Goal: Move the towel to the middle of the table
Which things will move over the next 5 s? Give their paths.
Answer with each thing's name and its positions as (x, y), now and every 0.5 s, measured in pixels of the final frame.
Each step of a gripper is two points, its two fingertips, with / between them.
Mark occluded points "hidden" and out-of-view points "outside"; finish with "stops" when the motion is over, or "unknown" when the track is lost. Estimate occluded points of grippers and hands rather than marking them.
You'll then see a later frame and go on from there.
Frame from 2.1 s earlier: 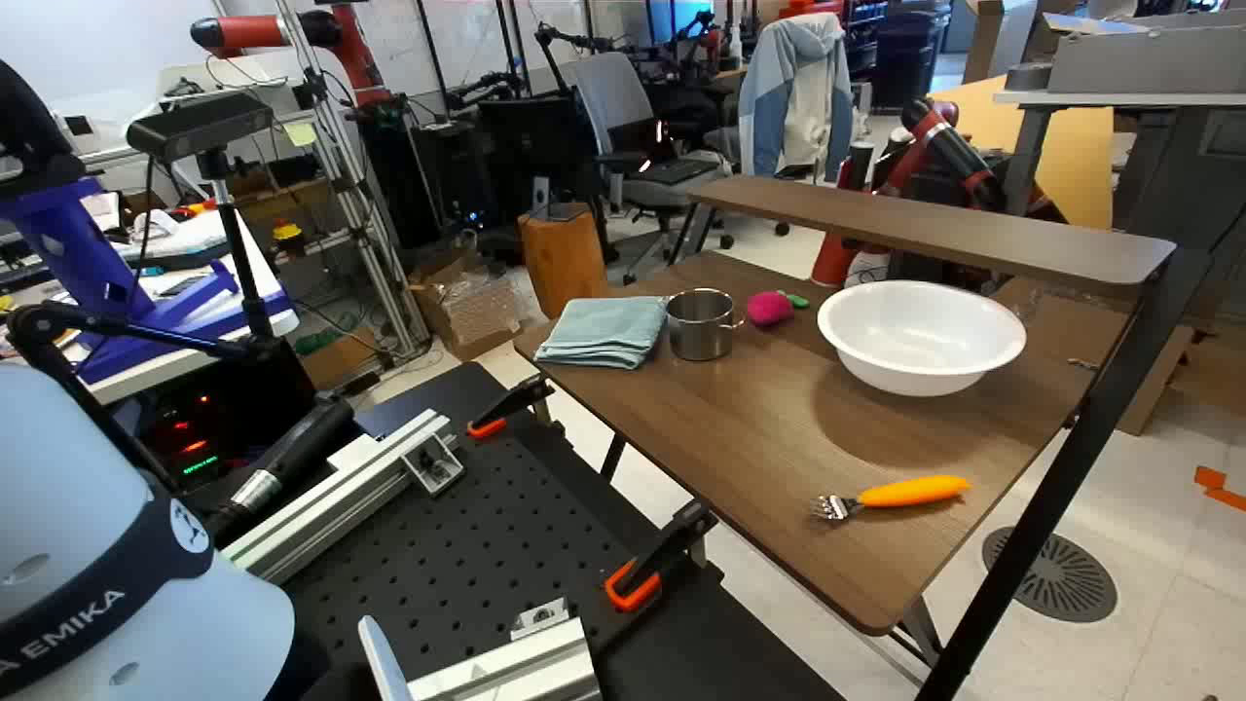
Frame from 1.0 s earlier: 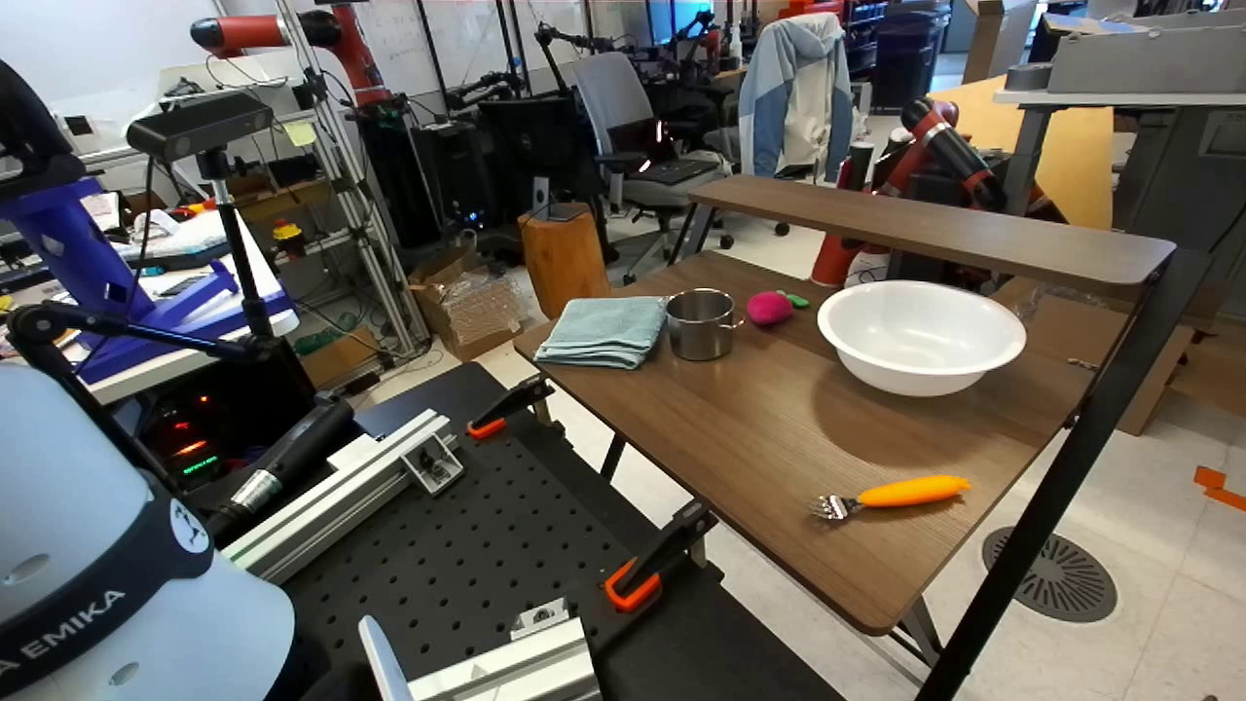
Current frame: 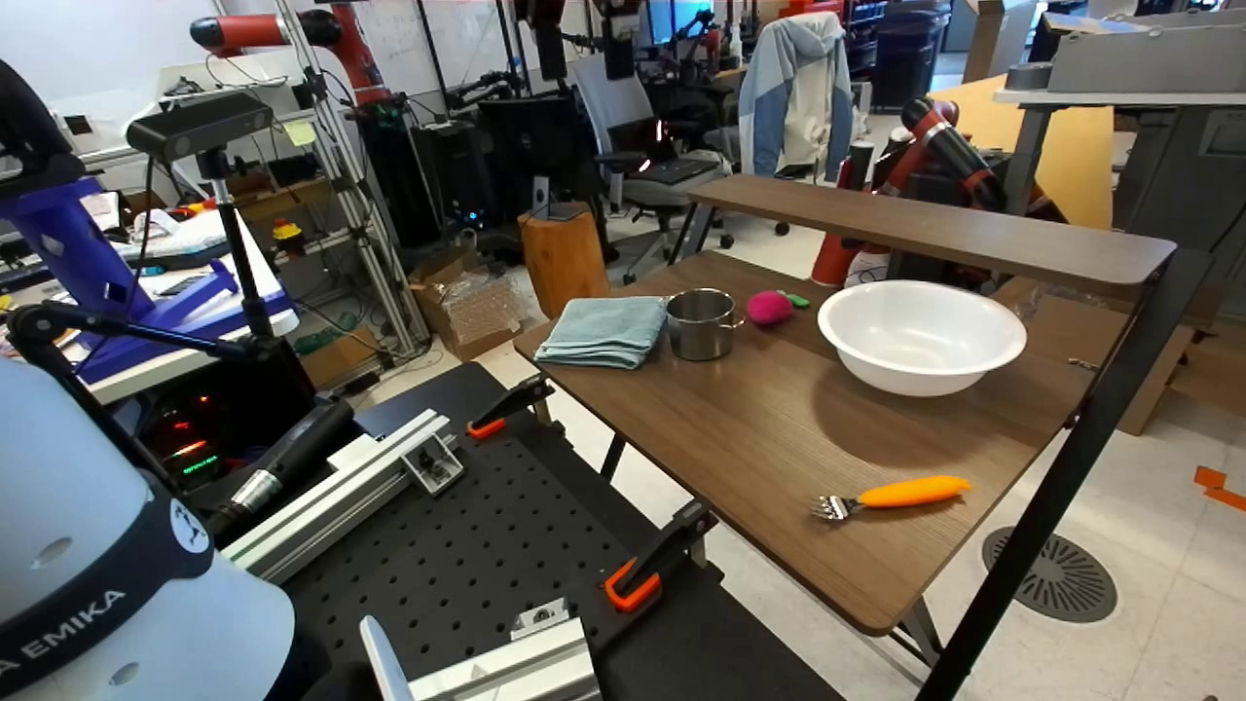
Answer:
gripper: (623, 77)/(561, 79) (616, 161)/(565, 153) (587, 237)/(543, 223) (581, 289)/(539, 274) (583, 288)/(540, 274) (583, 325)/(542, 309) (594, 339)/(556, 321) (605, 342)/(569, 325) (619, 338)/(584, 322) (629, 337)/(594, 321) (645, 328)/(610, 313)

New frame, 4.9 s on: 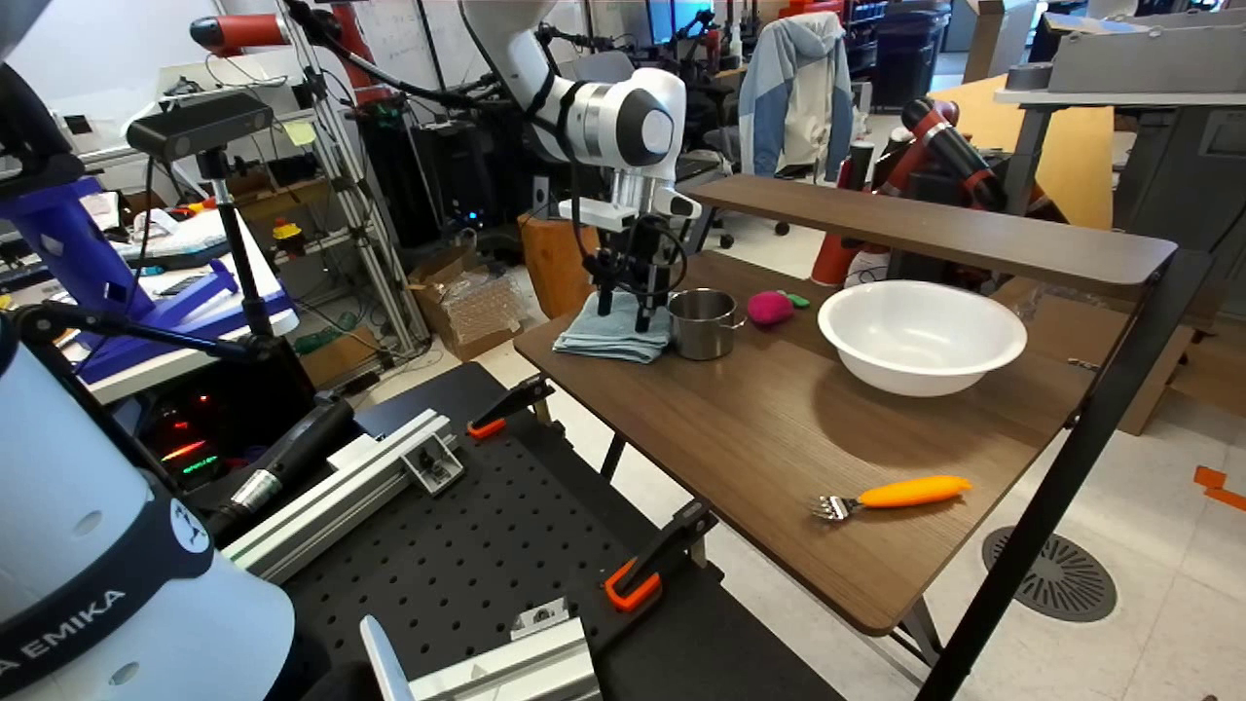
folded light blue towel: (617, 325) (621, 325) (629, 319) (629, 319) (633, 322) (646, 324) (662, 321) (666, 317) (670, 313) (675, 310) (681, 306)
small steel pot: (703, 323) (713, 323) (714, 323) (714, 323) (717, 324) (727, 326) (740, 327) stops
gripper: (640, 330)/(605, 315) (656, 323)/(620, 310) (662, 318)/(627, 305) (644, 308)/(610, 298) (643, 314)/(609, 304) (663, 318)/(629, 308) (682, 313)/(649, 304) (697, 303)/(663, 294) (704, 301)/(671, 291) (714, 292)/(680, 282) (721, 290)/(687, 279)

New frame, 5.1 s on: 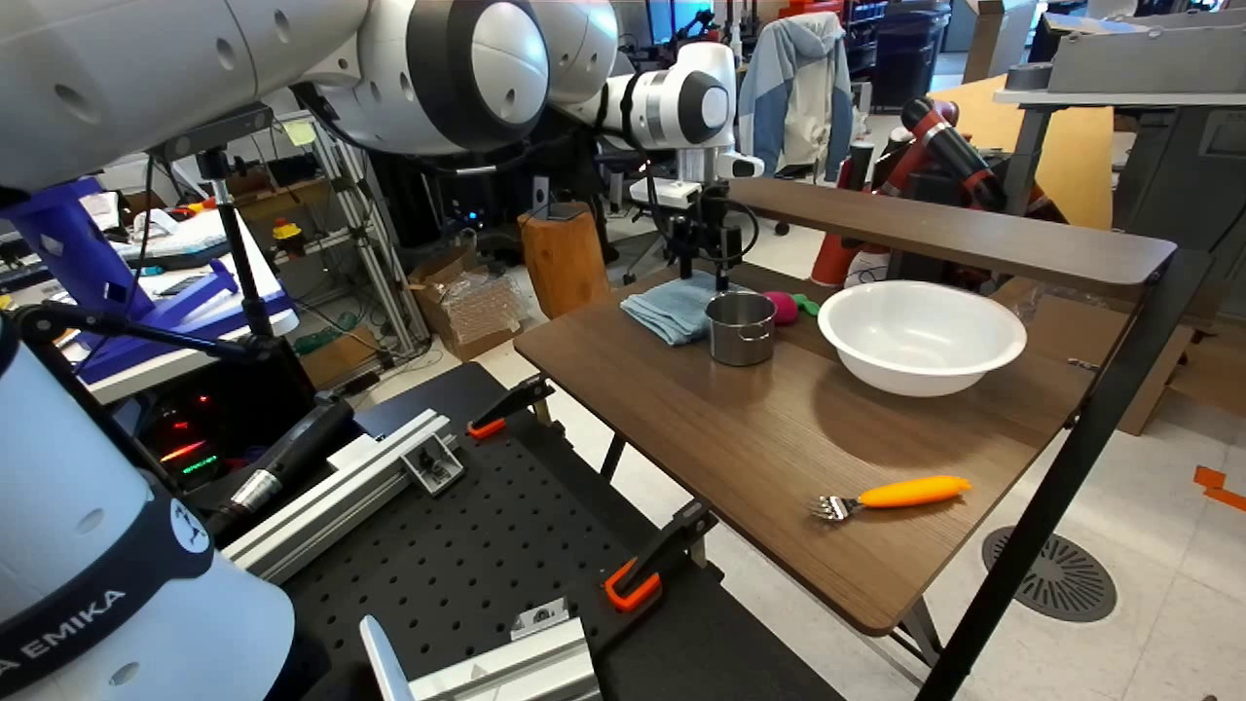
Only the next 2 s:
gripper: (721, 288)/(688, 278) (724, 285)/(691, 274) (722, 274)/(689, 263) (712, 250)/(679, 241) (712, 250)/(679, 240)

